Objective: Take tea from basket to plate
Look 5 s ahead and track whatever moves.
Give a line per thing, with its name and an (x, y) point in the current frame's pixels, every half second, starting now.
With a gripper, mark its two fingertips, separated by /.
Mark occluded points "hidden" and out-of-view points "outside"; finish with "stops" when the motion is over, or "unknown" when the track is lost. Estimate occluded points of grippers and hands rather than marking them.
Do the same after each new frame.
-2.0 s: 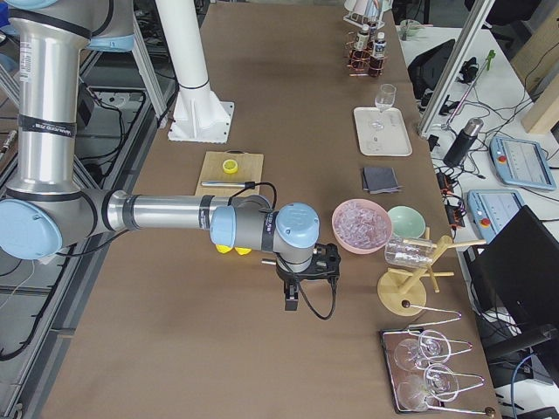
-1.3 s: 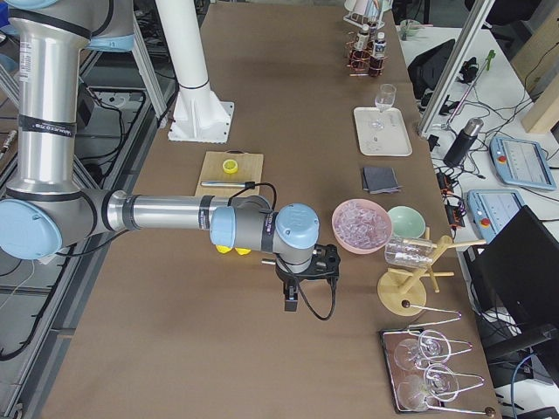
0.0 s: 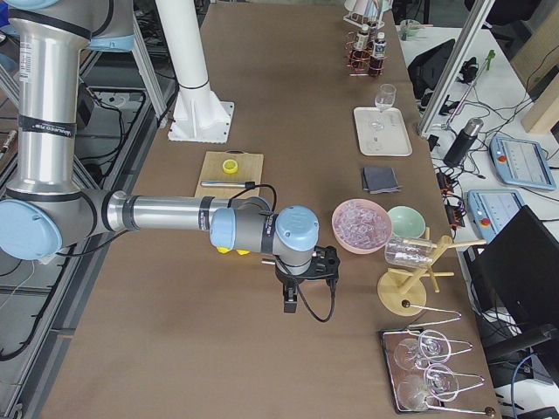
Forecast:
copper wire basket: (366, 51) (366, 51) (366, 51) (366, 51) (366, 51) (366, 51) (366, 51) (360, 46) (351, 39) (341, 32) (329, 42)
tea bottle with white cap: (377, 55) (377, 55) (377, 55) (377, 55) (377, 55) (377, 55) (377, 55) (372, 51) (363, 43) (355, 36) (342, 46)
tea bottle with white cap: (359, 47) (359, 47) (359, 47) (359, 47) (359, 47) (359, 47) (359, 47) (353, 42) (343, 33) (334, 24) (321, 34)
tea bottle with white cap: (371, 42) (371, 42) (371, 42) (371, 42) (371, 42) (371, 42) (371, 42) (366, 37) (358, 29) (350, 21) (340, 29)
robot's left gripper: outside outside outside outside outside/(366, 2) (384, 4)/(367, 7) (380, 7)/(370, 9) (378, 3)/(374, 4) outside outside outside

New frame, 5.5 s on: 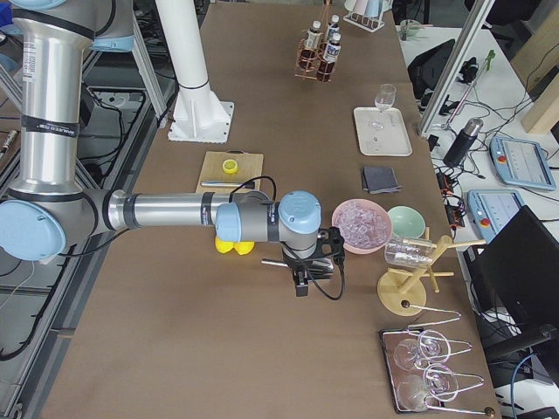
copper wire basket: (317, 52) (307, 75) (298, 87) (292, 97) (291, 104) (290, 110) stops
tea bottle with white cap: (329, 58) (319, 80) (310, 94) (304, 104) (302, 111) (301, 117) (301, 116) (301, 116) (304, 109) (312, 96) (326, 93)
tea bottle with white cap: (309, 46) (299, 69) (290, 81) (283, 92) (282, 99) (281, 106) (281, 106) (281, 106) hidden hidden hidden
tea bottle with white cap: (329, 39) (320, 60) (311, 73) (305, 80) hidden hidden hidden hidden hidden hidden (301, 95)
robot's left gripper: (330, 4)/(325, 4) (316, 29)/(311, 29) (306, 43)/(301, 43) (298, 55)/(293, 54) (298, 62)/(293, 62) stops
robot's right gripper: (296, 261)/(300, 291) (312, 219)/(318, 246) (315, 173)/(314, 195) (316, 141)/(311, 161) (320, 116)/(310, 132) (320, 95)/(310, 109) (311, 93)/(302, 105) (308, 94)/(301, 104) (306, 94)/(302, 100) (316, 79)/(312, 85) (333, 60)/(328, 66)

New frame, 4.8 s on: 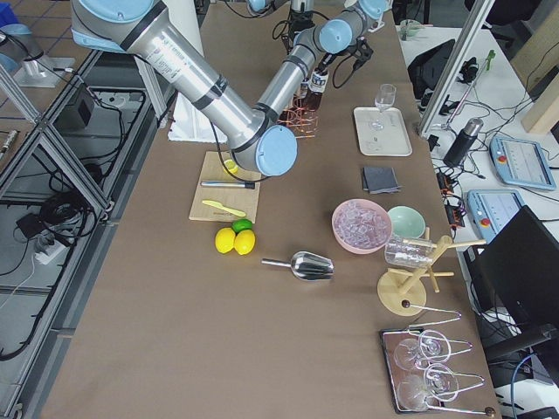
copper wire basket: (293, 110) (292, 109) (294, 98) (301, 72) (309, 50) (318, 36) (328, 29) (337, 34) (347, 37) (358, 39) (363, 40)
tea bottle with white cap: (316, 88) (343, 102) (363, 113) (372, 122) (378, 128) stops
tea bottle with white cap: hidden hidden (287, 94) (294, 72) (301, 52) (310, 34) (319, 24) (329, 28) (340, 31) (351, 34) (356, 35)
tea bottle with white cap: (300, 96) (303, 94) (306, 85) (312, 65) (318, 45) (324, 27) (333, 19) (343, 25) (354, 29) (365, 32) (370, 33)
robot's left gripper: (300, 66)/(295, 66) (300, 66)/(295, 65) (302, 58)/(296, 58) (309, 33)/(303, 33) (318, 6)/(313, 7) outside outside outside outside outside outside
robot's right gripper: (326, 63)/(321, 69) (350, 68)/(346, 74) (375, 94)/(371, 100) (382, 101)/(380, 108) (382, 106)/(381, 112) (385, 103)/(385, 109) (387, 99)/(387, 108) (385, 87)/(385, 105) (362, 115)/(366, 134) (318, 186)/(320, 209) (291, 243)/(291, 270)

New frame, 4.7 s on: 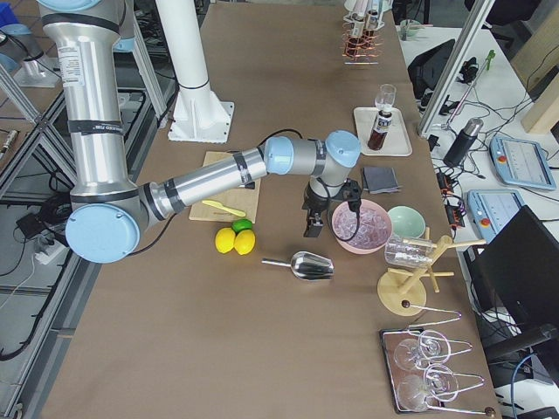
copper wire basket: (362, 40) (363, 39) (365, 39) (366, 40) (367, 44) (368, 47) stops
tea bottle with white cap: (355, 35) (356, 35) (358, 35) (359, 36) (360, 40) (361, 44) stops
robot's left gripper: outside outside outside outside outside (380, 2)/(375, 3) (383, 0)/(372, 4) outside/(369, 2) outside outside outside
robot's right gripper: (304, 212)/(306, 237) (285, 257)/(283, 286) (274, 289)/(272, 321) (267, 301)/(263, 335) (268, 302)/(263, 336) (274, 293)/(271, 325) (285, 278)/(284, 309) (286, 274)/(285, 305) stops

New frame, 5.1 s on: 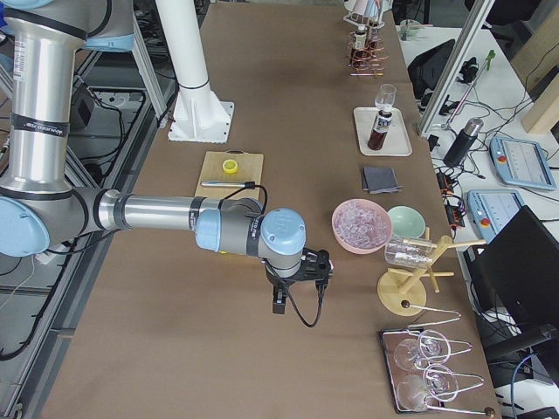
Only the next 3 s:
robot's left gripper: outside/(345, 1) outside/(335, 5) outside outside outside stops

